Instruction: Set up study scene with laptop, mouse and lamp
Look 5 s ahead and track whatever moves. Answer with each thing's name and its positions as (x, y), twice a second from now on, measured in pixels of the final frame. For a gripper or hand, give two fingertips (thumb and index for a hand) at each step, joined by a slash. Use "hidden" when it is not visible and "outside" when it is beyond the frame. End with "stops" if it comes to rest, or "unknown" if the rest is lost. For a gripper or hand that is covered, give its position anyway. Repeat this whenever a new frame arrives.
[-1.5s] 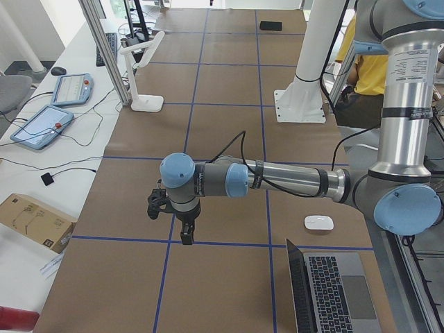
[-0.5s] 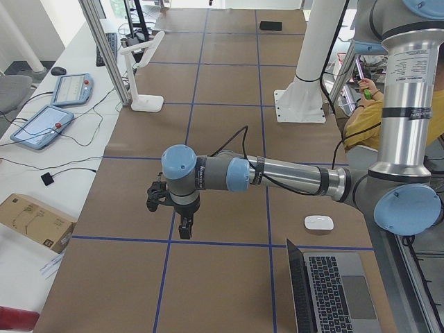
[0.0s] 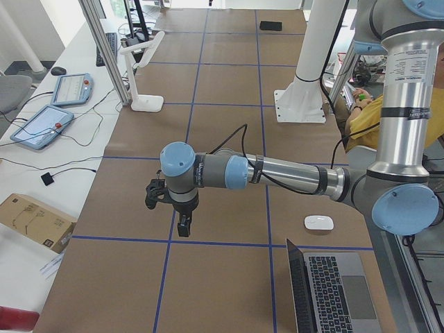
human hand on the left: (359, 97)/(354, 94) (357, 101)/(353, 98) (356, 104)/(351, 101) (350, 108)/(345, 107) (344, 111)/(337, 113) (348, 110)/(341, 111) (352, 109)/(346, 109) (357, 108)/(352, 106) (356, 109)/(353, 105) (359, 106)/(356, 102) (359, 106)/(356, 102)
human hand on the right: (363, 92)/(356, 90) (362, 96)/(355, 95) (360, 101)/(355, 99) (361, 102)/(354, 102) (362, 103)/(354, 105) (363, 104)/(356, 105) (363, 104)/(357, 106) (364, 105)/(358, 106) (369, 104)/(363, 107) (367, 103)/(360, 106) (367, 104)/(359, 106)
robot's left gripper: (187, 233)/(192, 209) (181, 230)/(187, 206) (187, 234)/(192, 209) (223, 260)/(219, 234) (265, 285)/(247, 258) (291, 288)/(265, 271) (295, 286)/(267, 277) (299, 289)/(272, 283) (305, 290)/(280, 286) stops

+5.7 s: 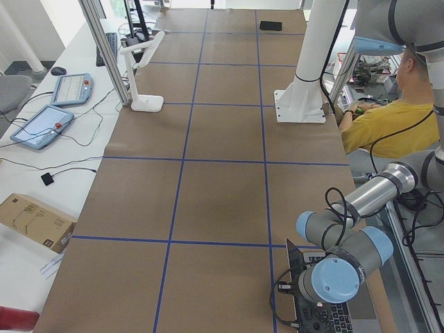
grey open laptop: (332, 294) (324, 293) (313, 289) (279, 269) (245, 249) (217, 220) (201, 176) (193, 146) (195, 128) (197, 120) (199, 114)
human hand on the right: (366, 105)/(358, 106) outside outside outside outside (381, 87)/(375, 91) (377, 91)/(370, 96) (375, 92)/(367, 95) (375, 88)/(365, 91) stops
robot's left gripper: (299, 292)/(289, 290) (293, 288)/(289, 287) (285, 273)/(282, 273) (263, 265)/(262, 265) (227, 238)/(225, 238) (193, 195)/(192, 194) (174, 141)/(173, 141) (175, 107)/(174, 107) (178, 92)/(177, 92) (177, 86)/(176, 86) (182, 83)/(181, 83)

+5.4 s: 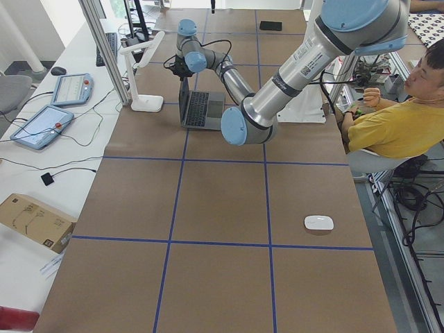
human hand on the right: (374, 89)/(364, 92) (385, 82)/(376, 85) (395, 74)/(388, 78) (406, 67)/(400, 71) outside outside outside outside outside outside (376, 86)/(368, 84)
robot's left gripper: (182, 81)/(181, 81) (180, 81)/(178, 81) (187, 81)/(174, 78) (208, 81)/(192, 73) (224, 102)/(213, 89) (222, 136)/(218, 120) (200, 183)/(205, 165) (194, 236)/(202, 211) (198, 246)/(205, 220) (199, 248)/(206, 222) (202, 255)/(208, 228)
robot's right gripper: (213, 17)/(212, 11) (213, 17)/(212, 12) (213, 17)/(212, 12) (212, 17)/(212, 12) (213, 16)/(213, 11) (223, 16)/(223, 11) (234, 16)/(233, 11) (242, 16)/(242, 11) (246, 11)/(250, 6) (248, 6)/(254, 3) (244, 0)/outside

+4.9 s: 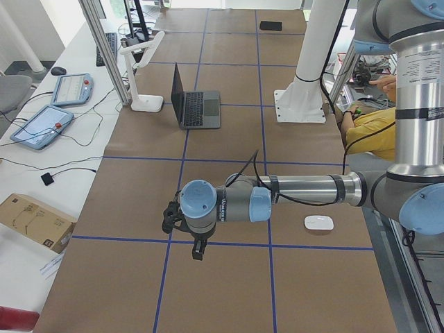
human hand on the right: (378, 85)/(370, 82) (371, 90)/(363, 89) (365, 95)/(357, 97) (362, 95)/(355, 96) (368, 79)/(363, 75) (374, 66)/(371, 57) (386, 63)/(382, 57) (397, 61)/(393, 56) (392, 62)/(386, 57) (378, 64)/(370, 58) (373, 72)/(364, 67)
robot's left gripper: (201, 252)/(207, 226) (204, 263)/(209, 235) (208, 276)/(211, 246) (212, 280)/(214, 250) (214, 280)/(216, 250) (215, 280)/(217, 250) (218, 277)/(220, 248) (224, 273)/(226, 244) stops
robot's right gripper: (245, 1)/outside (244, 1)/outside outside (242, 3)/(253, 1) (245, 6)/(256, 4) (243, 14)/(254, 10) (247, 21)/(256, 15) (255, 22)/(263, 15) (258, 22)/(266, 16) stops

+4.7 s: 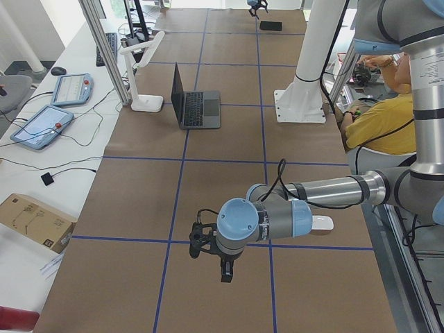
human hand on the right: (372, 65)/(363, 59) (374, 79)/(365, 75) (376, 93)/(368, 90) (372, 101)/(365, 100) (363, 103)/(357, 104) (363, 105)/(356, 107) stops
robot's right gripper: (259, 23)/(267, 17) (259, 23)/(267, 17) (259, 24)/(267, 18) (259, 25)/(267, 20) (260, 26)/(268, 21) (261, 26)/(269, 22) (260, 26)/(265, 23) (259, 22)/(259, 22) (261, 21)/(262, 21) stops

